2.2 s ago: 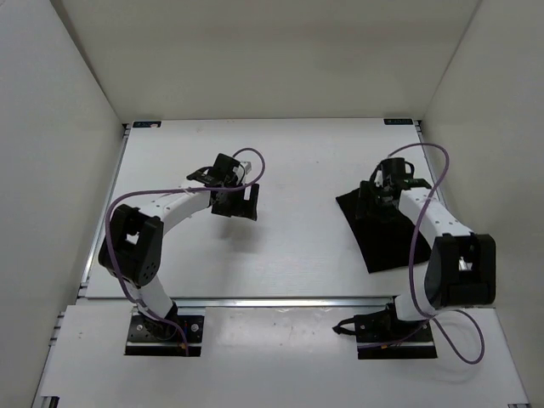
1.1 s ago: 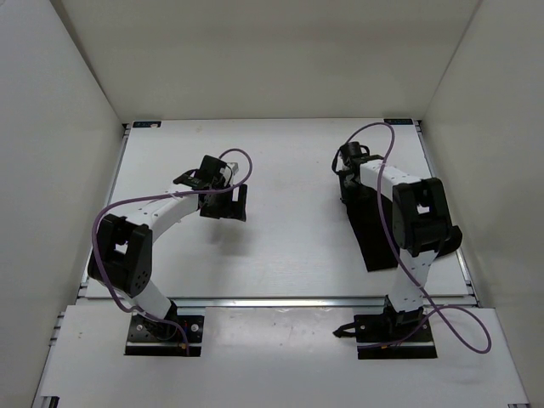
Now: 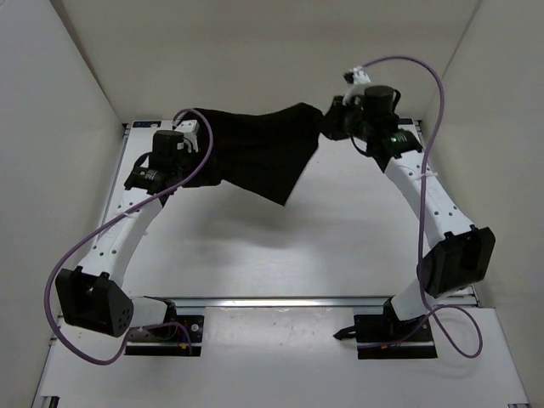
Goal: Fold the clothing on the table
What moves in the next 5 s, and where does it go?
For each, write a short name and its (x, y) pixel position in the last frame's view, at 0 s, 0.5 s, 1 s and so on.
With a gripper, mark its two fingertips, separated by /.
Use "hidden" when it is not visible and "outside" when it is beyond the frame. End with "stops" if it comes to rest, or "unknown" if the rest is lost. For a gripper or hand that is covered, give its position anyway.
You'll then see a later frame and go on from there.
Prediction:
black skirt: (257, 150) (273, 203) (281, 223) (281, 223) (284, 221) (292, 225) (297, 235) (297, 236) (297, 236) (297, 236) (296, 198)
robot's left gripper: (195, 175)/(224, 173) (213, 189)/(240, 190) (227, 217)/(253, 220) (232, 222)/(235, 222) (227, 219)/(231, 219) (229, 214)/(239, 214) (249, 193)/(260, 193) (239, 193)/(259, 192) (241, 194)/(260, 192) (247, 193)/(262, 191) (255, 191)/(255, 191)
robot's right gripper: (314, 129)/(314, 129) (332, 224)/(332, 224) (334, 222)/(347, 225) (293, 172)/(293, 172) (282, 186)/(282, 186) (322, 187)/(322, 187) (322, 209)/(322, 209) (332, 202)/(344, 205) (335, 195)/(346, 197) (335, 190)/(339, 191) (334, 186)/(334, 186)

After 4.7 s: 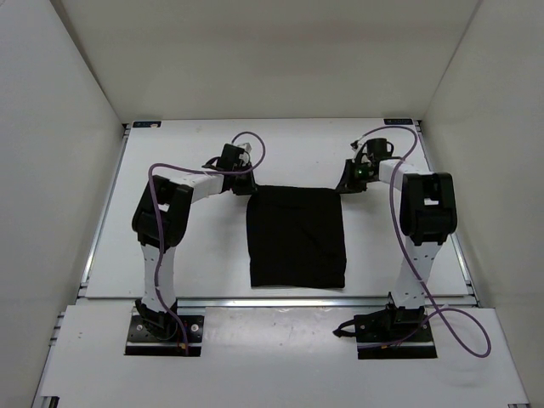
black skirt: (297, 236) (295, 161) (283, 152) (272, 223) (269, 232) (269, 232) (269, 232) (269, 232) (276, 219) (280, 210) (277, 212)
robot's left gripper: (255, 194)/(257, 193) (254, 146)/(254, 146) (243, 129)/(243, 129) (223, 197)/(223, 197) (223, 215)/(223, 215) (210, 198)/(234, 195) (211, 231)/(233, 229) (219, 233)/(230, 231) (237, 227)/(238, 227) (256, 215)/(257, 214) (255, 215)/(255, 215)
robot's right gripper: (335, 192)/(335, 192) (337, 135)/(337, 135) (352, 133)/(352, 133) (326, 195)/(326, 195) (313, 204)/(313, 204) (313, 199)/(325, 201) (309, 228)/(320, 230) (306, 230)/(306, 230) (312, 202)/(312, 202) (282, 197)/(282, 197) (266, 214)/(268, 213)

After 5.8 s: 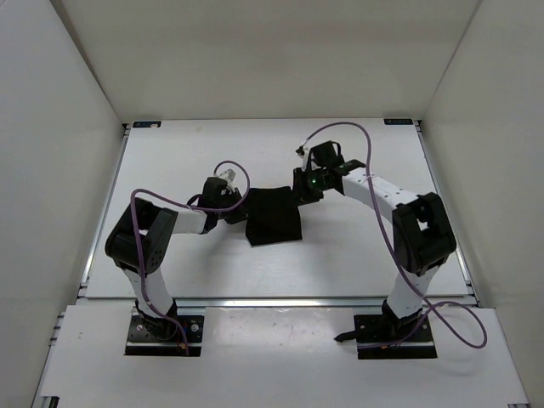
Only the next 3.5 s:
robot's left gripper: (252, 216)/(253, 215) (251, 216)/(253, 215) (233, 208)/(244, 203) (266, 206)/(266, 206) (255, 237)/(255, 237) (247, 225)/(258, 224) (219, 213)/(242, 210) unknown
robot's right gripper: (289, 205)/(291, 205) (262, 227)/(263, 227) (265, 222)/(268, 221) (302, 191)/(303, 191) (272, 201)/(273, 201) (278, 175)/(287, 176) (317, 191)/(334, 192) unknown

